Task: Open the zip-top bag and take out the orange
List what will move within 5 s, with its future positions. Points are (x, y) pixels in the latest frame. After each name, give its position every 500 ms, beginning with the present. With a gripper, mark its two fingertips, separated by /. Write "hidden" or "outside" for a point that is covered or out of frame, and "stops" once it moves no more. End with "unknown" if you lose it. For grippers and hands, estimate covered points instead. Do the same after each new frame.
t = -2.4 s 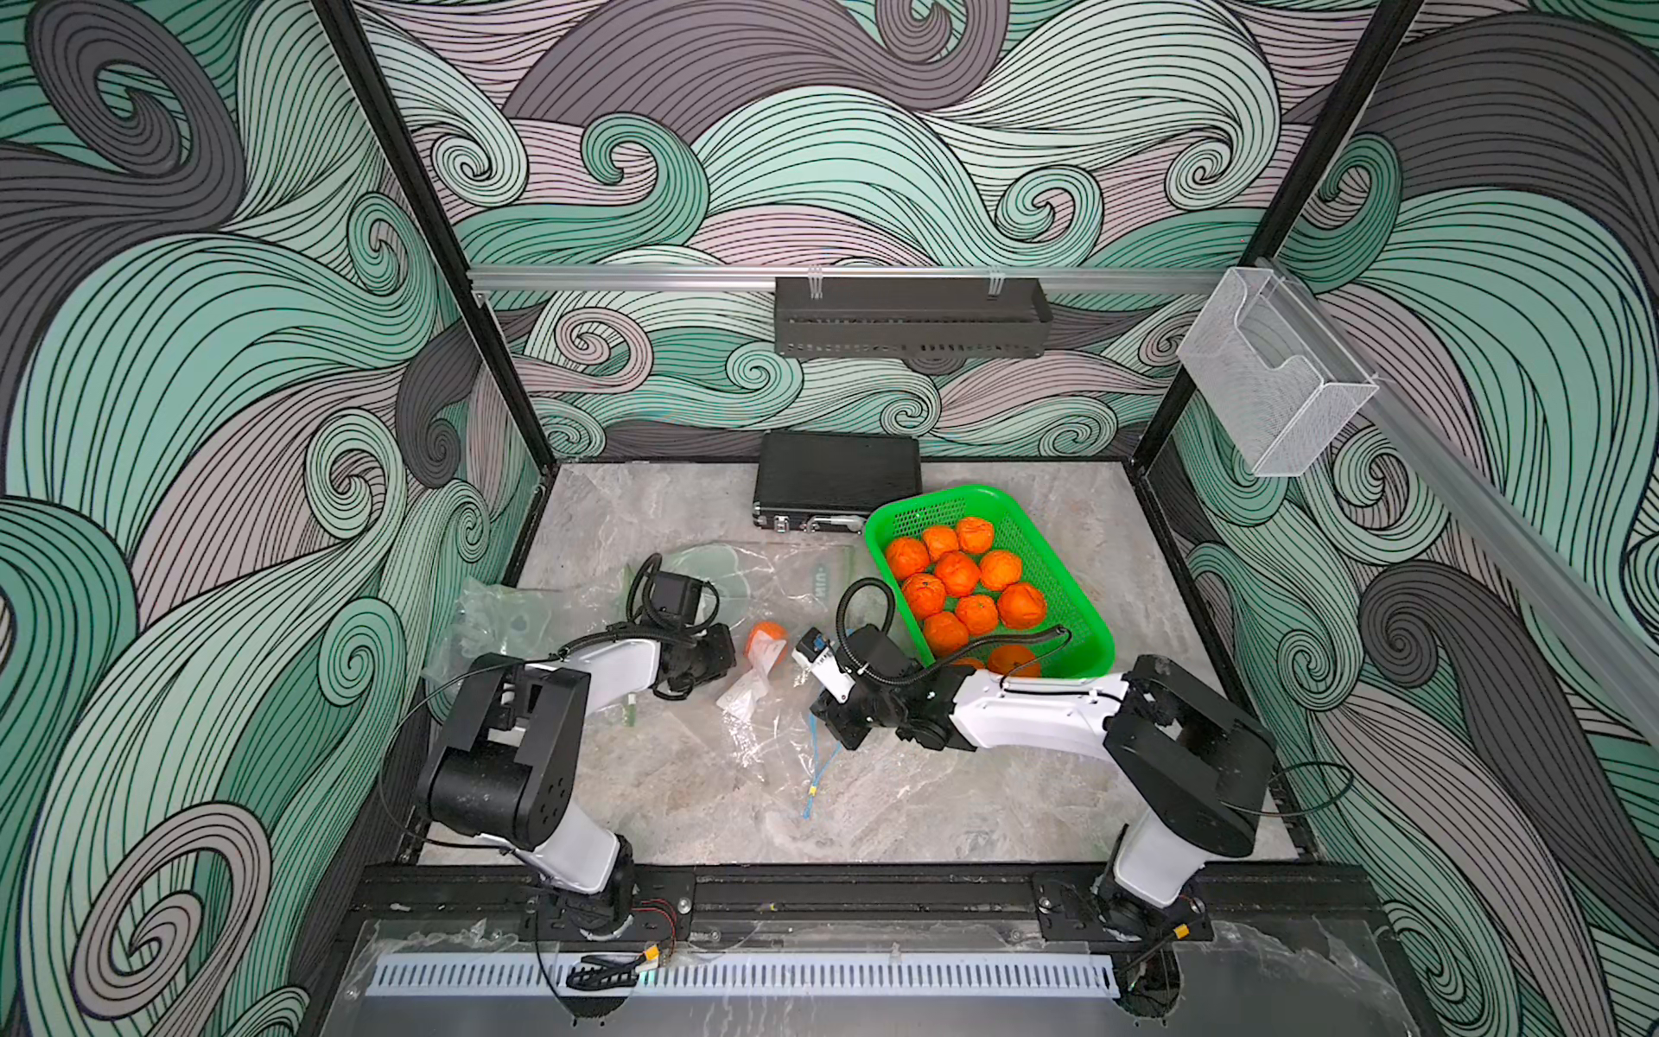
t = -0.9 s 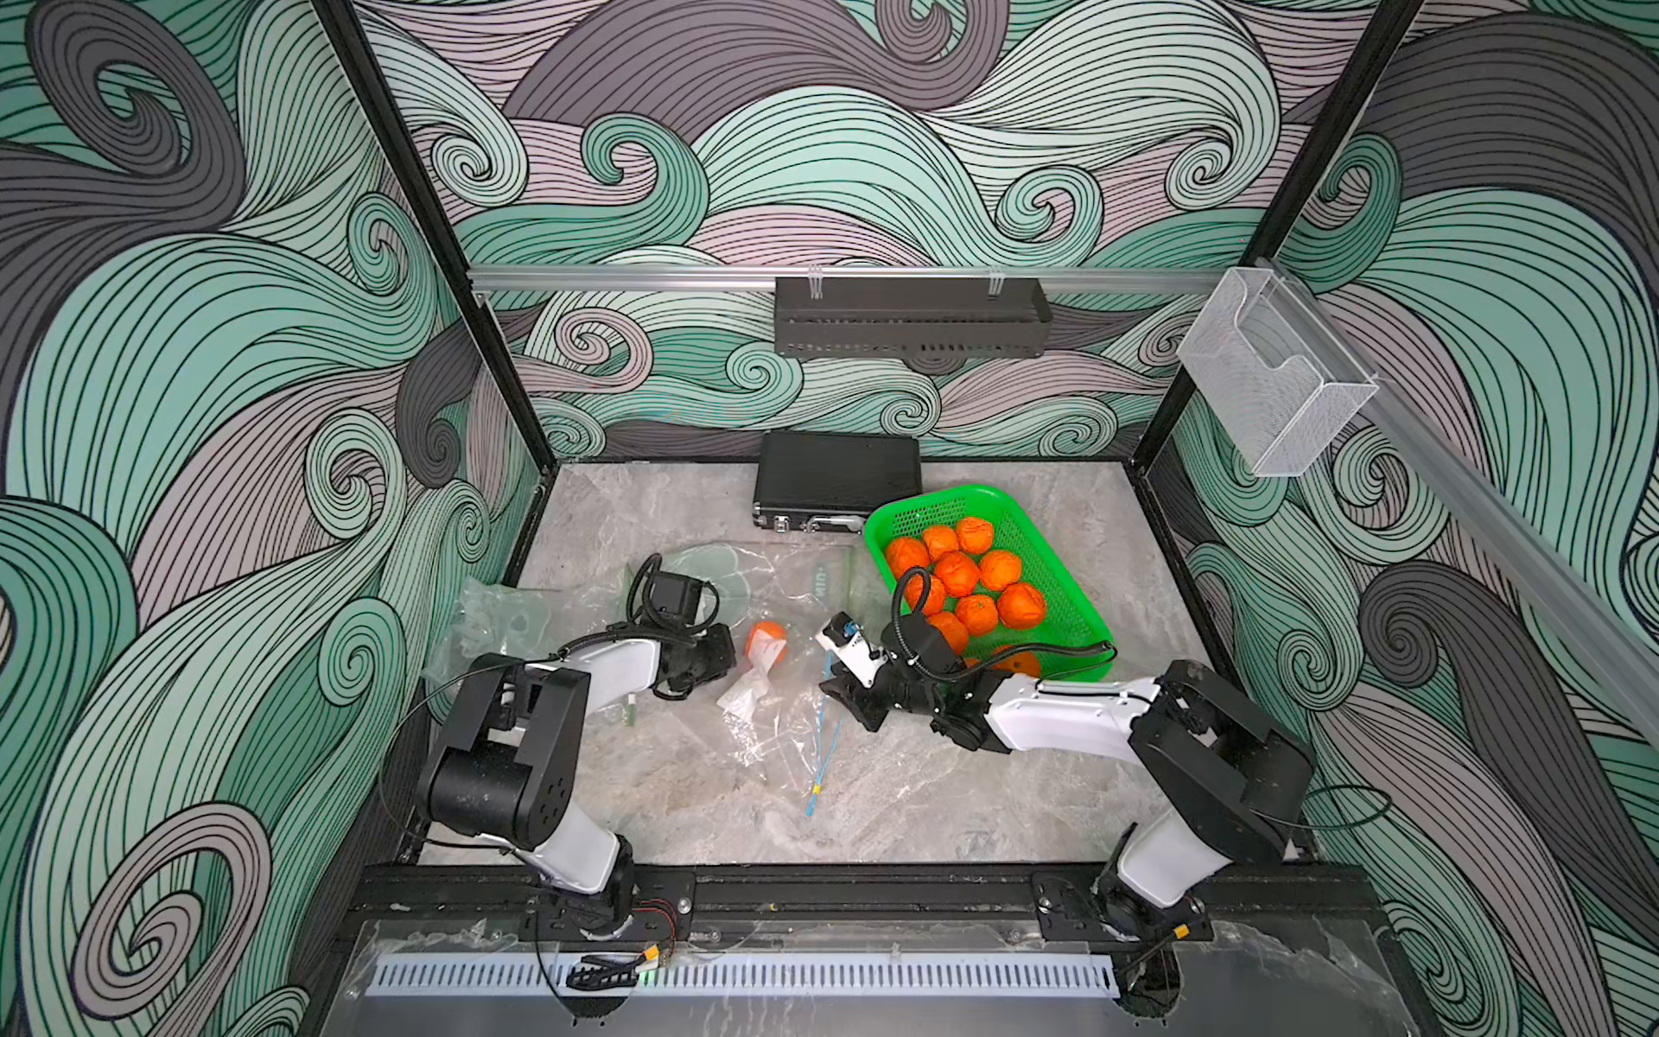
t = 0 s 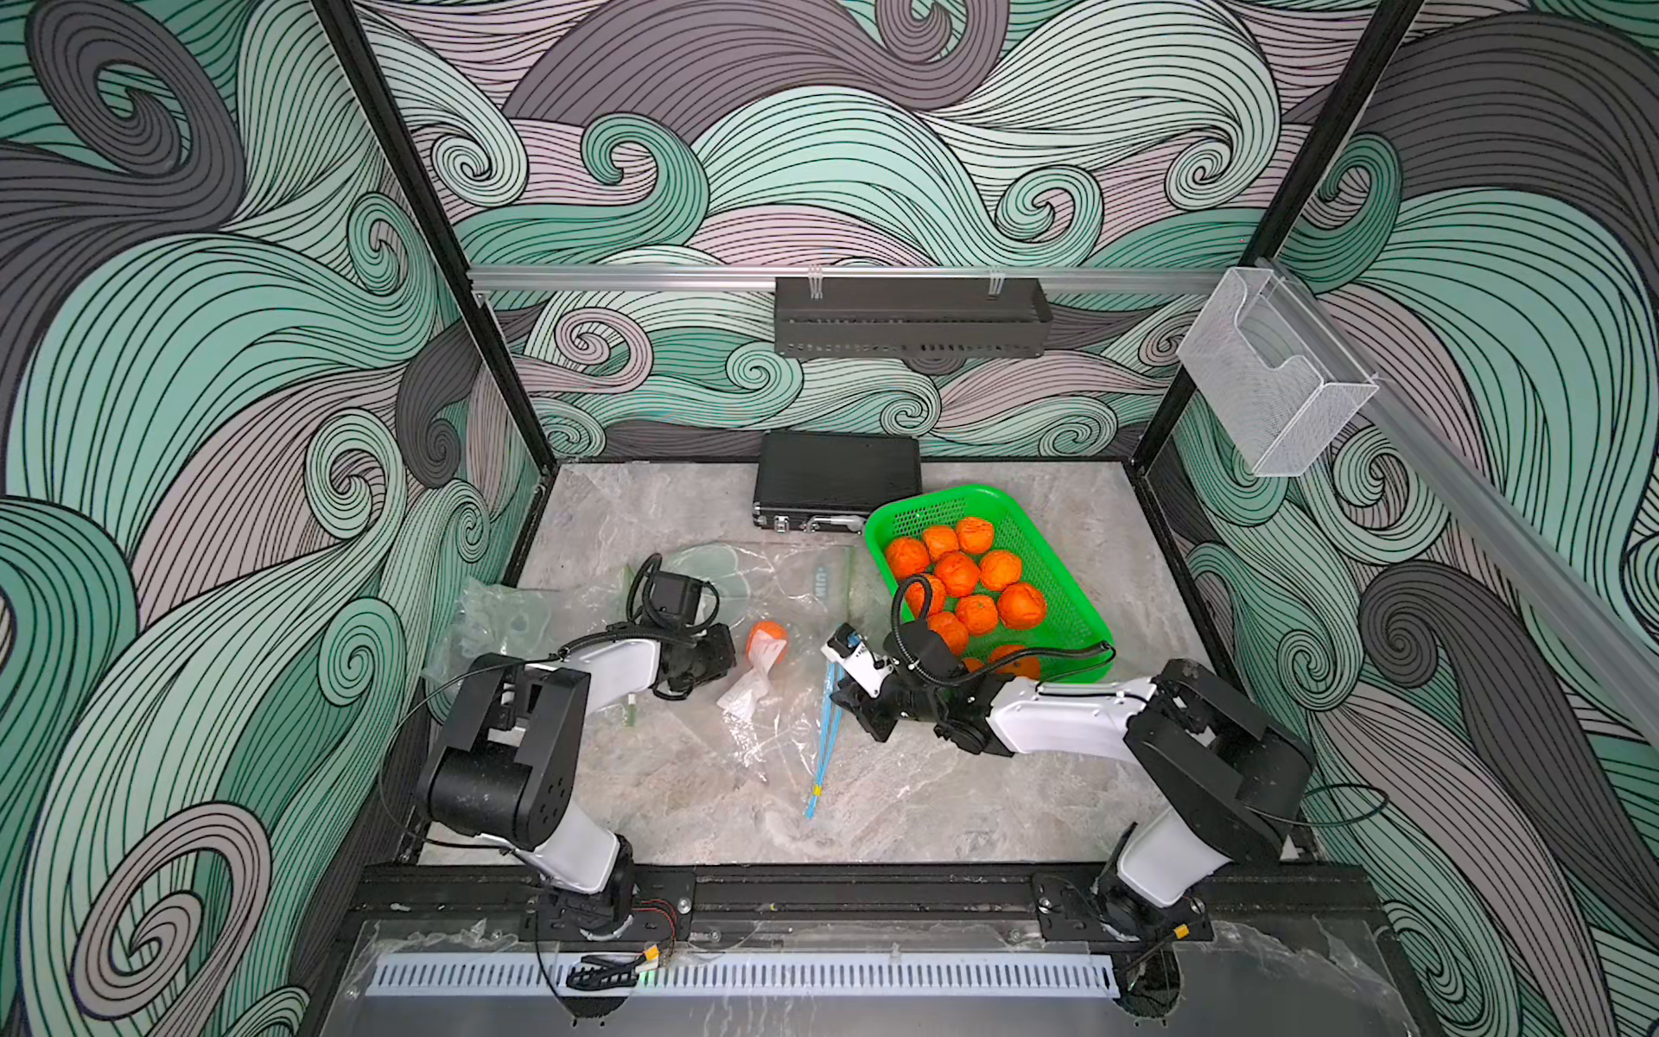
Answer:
orange: (767, 640) (767, 640) (767, 640) (765, 640) (765, 646) (760, 631) (762, 630) (767, 637) (796, 674) (821, 695) (835, 708)
clear zip-top bag with blue zipper: (775, 710) (775, 710) (775, 710) (772, 705) (767, 690) (765, 663) (762, 654) (764, 662) (771, 684) (779, 696) (783, 705)
robot's right gripper: (832, 698)/(840, 687) (837, 694)/(842, 685) (811, 701)/(818, 686) (781, 711)/(791, 684) (754, 696)/(766, 663) (752, 653)/(775, 615) (746, 646)/(772, 609) (759, 655)/(777, 627) (796, 692)/(813, 664) (823, 713)/(840, 681) (831, 730)/(854, 694)

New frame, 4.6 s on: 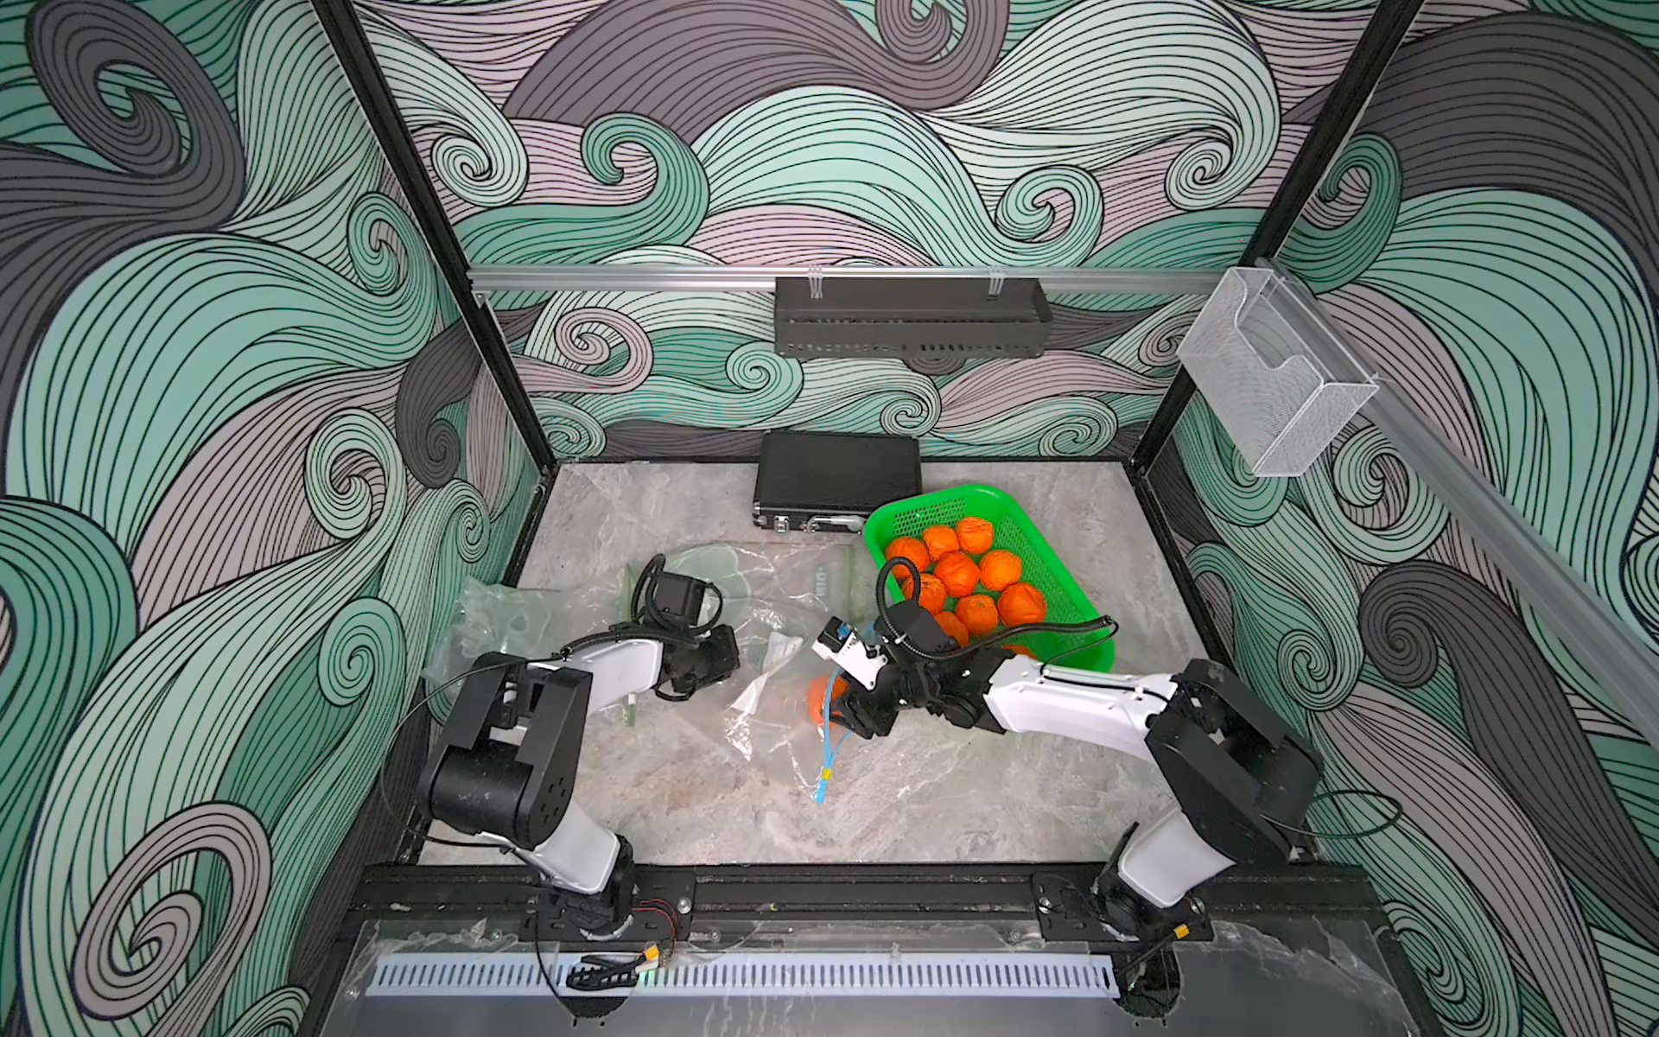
orange: (824, 697) (835, 707) (837, 705) (864, 698) (929, 646) (1006, 634) (1045, 645) stops
robot's right gripper: (824, 715)/(842, 682) (831, 731)/(855, 694) (832, 731)/(853, 699) (853, 721)/(877, 690) (912, 678)/(945, 654) (1009, 618)/(1052, 613) (1035, 644)/(1080, 648) (1032, 650)/(1083, 658) (1033, 643)/(1083, 652) (1041, 607)/(1100, 616) (1035, 600)/(1090, 613)

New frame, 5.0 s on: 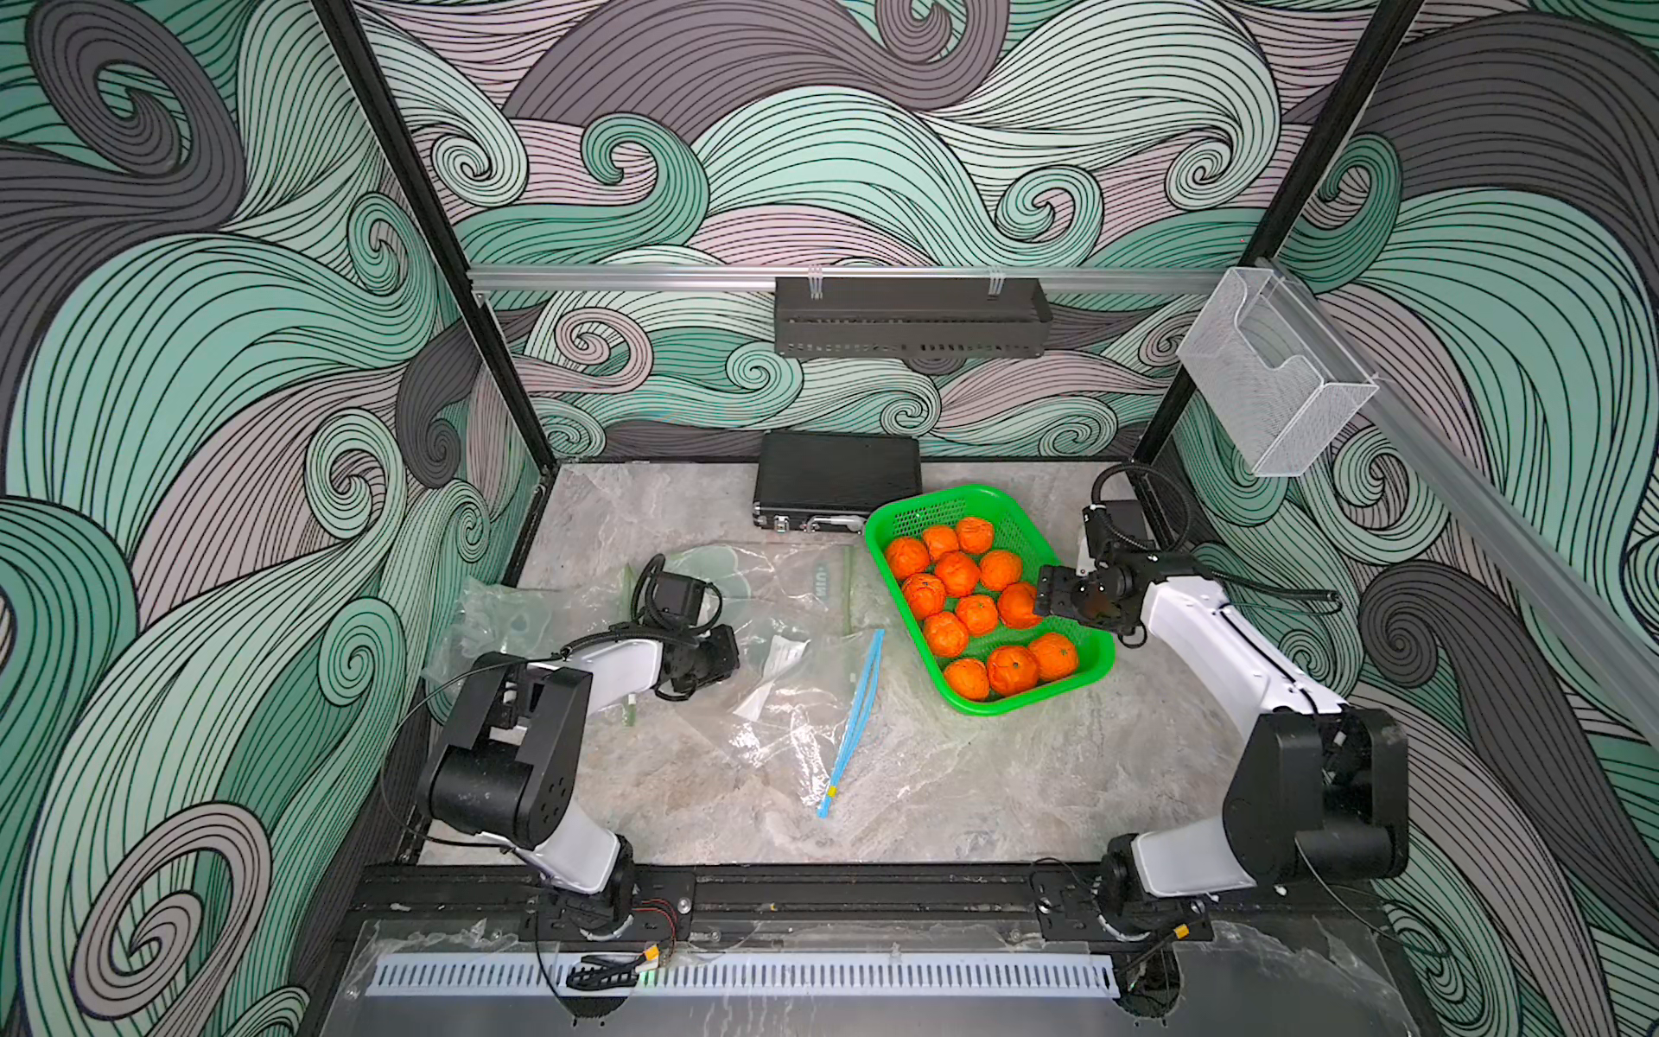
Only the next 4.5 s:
orange: (1052, 656) (1052, 656) (1044, 659) (1008, 672) (998, 674) stops
green basket of oranges: (985, 594) (985, 594) (980, 596) (949, 605) stops
robot's left gripper: (732, 664)/(733, 664) (732, 664)/(733, 664) (732, 664)/(733, 664) (732, 664)/(733, 664) (720, 666)/(734, 659) (683, 593)/(720, 578) (587, 633)/(655, 614) (593, 617)/(657, 609) (602, 594)/(663, 587) (607, 601)/(667, 596)
robot's right gripper: (1037, 600)/(1093, 613) (1020, 605)/(1069, 619) (1062, 598)/(1113, 615) (995, 607)/(1037, 618) (1037, 583)/(1094, 594) (1083, 602)/(1145, 623) (1081, 611)/(1140, 631) (1056, 591)/(1114, 603) stops

